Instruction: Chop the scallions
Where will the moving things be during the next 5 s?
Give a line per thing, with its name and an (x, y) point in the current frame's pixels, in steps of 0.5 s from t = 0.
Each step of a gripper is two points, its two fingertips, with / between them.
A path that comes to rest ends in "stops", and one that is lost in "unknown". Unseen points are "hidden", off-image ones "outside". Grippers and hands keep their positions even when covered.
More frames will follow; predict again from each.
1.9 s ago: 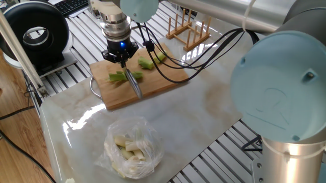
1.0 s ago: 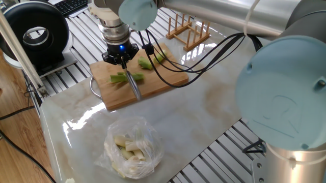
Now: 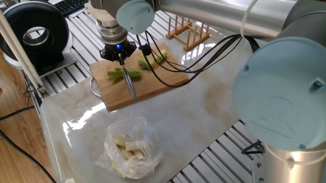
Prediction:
steel knife: (127, 79) (132, 79) (134, 81) (133, 81) (132, 80) (130, 80) (126, 79) (122, 78) (125, 79) (123, 78) (125, 81)
longer green scallion piece: (116, 74) (118, 78) (120, 79) (120, 80) (119, 80) (118, 81) (115, 82) (112, 83) stops
shorter green scallion piece: (133, 74) (137, 75) (138, 76) (137, 76) (137, 76) (136, 77) (133, 78) (130, 78) stops
gripper: (121, 63)/(122, 63) (124, 66)/(124, 65) (126, 68)/(126, 68) (128, 69)/(128, 69) (123, 66)/(123, 66) (120, 66)/(120, 66) (117, 62)/(117, 62) (113, 63)/(114, 63) (116, 66)/(116, 66) (113, 64)/(113, 64) (115, 66)/(116, 66)

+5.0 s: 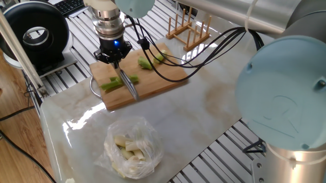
steel knife: (125, 81) (127, 83) (128, 84) (127, 85) (127, 85) (127, 83) (128, 82) (128, 80) (126, 77) (124, 75) (120, 73)
longer green scallion piece: (111, 84) (111, 84) (112, 83) (112, 83) (113, 83) (114, 82) (115, 80) (116, 79) (110, 80) (104, 82) (100, 83)
shorter green scallion piece: (130, 80) (130, 80) (130, 79) (130, 79) (130, 79) (131, 78) (133, 76) stops
gripper: (116, 67)/(116, 67) (117, 70)/(118, 70) (119, 71)/(120, 71) (119, 71)/(119, 71) (119, 71)/(119, 71) (121, 66)/(121, 66) (123, 63)/(123, 63) (121, 65)/(121, 65) (117, 65)/(117, 64) (117, 60)/(117, 60) (113, 58)/(114, 58)

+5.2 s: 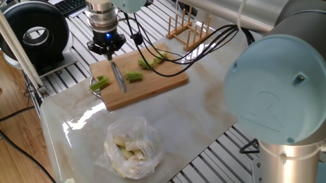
steel knife: (117, 73) (105, 74) (98, 78) (98, 81) (103, 80) (110, 79) (113, 77) (117, 75) (119, 71) (118, 67) (123, 64)
longer green scallion piece: (100, 83) (100, 83) (100, 84) (100, 84) (103, 83) (110, 81) (113, 80) (116, 78) (118, 76) (118, 74) (120, 71)
gripper: (109, 58)/(110, 58) (98, 59)/(98, 59) (91, 62)/(92, 62) (92, 64)/(93, 64) (97, 65)/(98, 65) (104, 62)/(104, 62) (108, 61)/(108, 60) (107, 59)/(107, 59) (107, 58)/(107, 58) (103, 55)/(104, 55) (105, 52)/(106, 52)

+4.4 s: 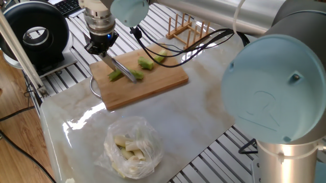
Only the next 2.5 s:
steel knife: (117, 68) (122, 65) (127, 61) (129, 58) (127, 54) (125, 50)
longer green scallion piece: (118, 74) (120, 72) (122, 70) stops
gripper: (104, 56)/(104, 55) (105, 53)/(105, 53) (112, 49)/(112, 49) (122, 47)/(122, 46) (119, 45)/(119, 45) (115, 40)/(115, 40)

